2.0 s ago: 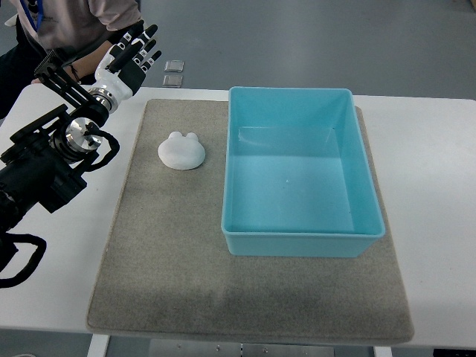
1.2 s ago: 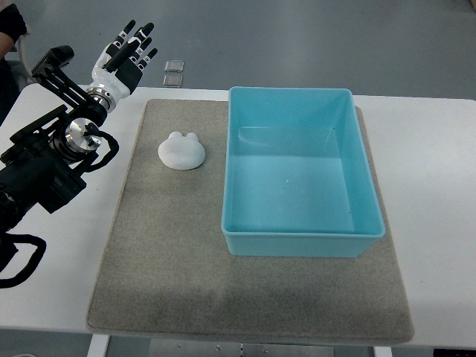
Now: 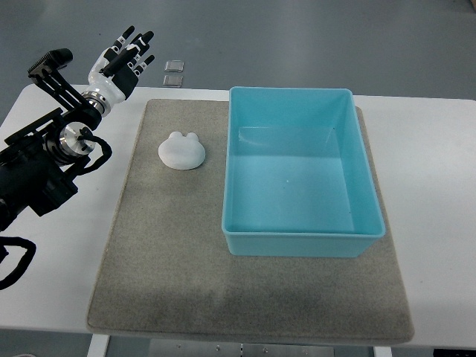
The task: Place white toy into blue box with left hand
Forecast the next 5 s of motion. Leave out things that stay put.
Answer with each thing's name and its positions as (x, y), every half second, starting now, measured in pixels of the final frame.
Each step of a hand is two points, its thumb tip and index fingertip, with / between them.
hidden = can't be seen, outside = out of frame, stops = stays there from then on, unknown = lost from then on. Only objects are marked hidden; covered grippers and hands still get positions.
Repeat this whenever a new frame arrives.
white plush bunny toy: (181, 152) (181, 152) (181, 152) (181, 152) (181, 152) (181, 152) (181, 152) (181, 153) (180, 155) (181, 150) (192, 104)
left robot hand: (152, 33)/(133, 27) (180, 50)/(160, 24) (195, 71)/(186, 29) (191, 98)/(194, 53) (182, 126)/(197, 80) (174, 154)/(201, 108) (176, 168)/(206, 121) (176, 171)/(202, 131) (173, 172)/(193, 141) (179, 159)/(188, 128) (190, 114)/(197, 77)

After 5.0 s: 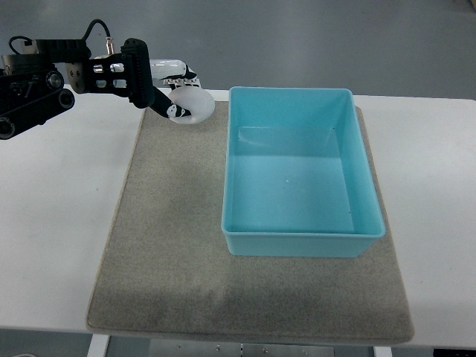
white plush bunny toy: (191, 104) (234, 105) (266, 122) (272, 150) (278, 174) (283, 183) (288, 193) (291, 198) stops
left robot hand: (190, 114)/(196, 77) (231, 116)/(241, 75) (262, 133)/(275, 91) (267, 160)/(283, 119) (261, 162)/(286, 130) (237, 122)/(252, 79) (213, 83)/(218, 27) (181, 34)/(158, 0) (143, 0)/(118, 0) (170, 1)/(146, 0) (164, 7)/(143, 0)

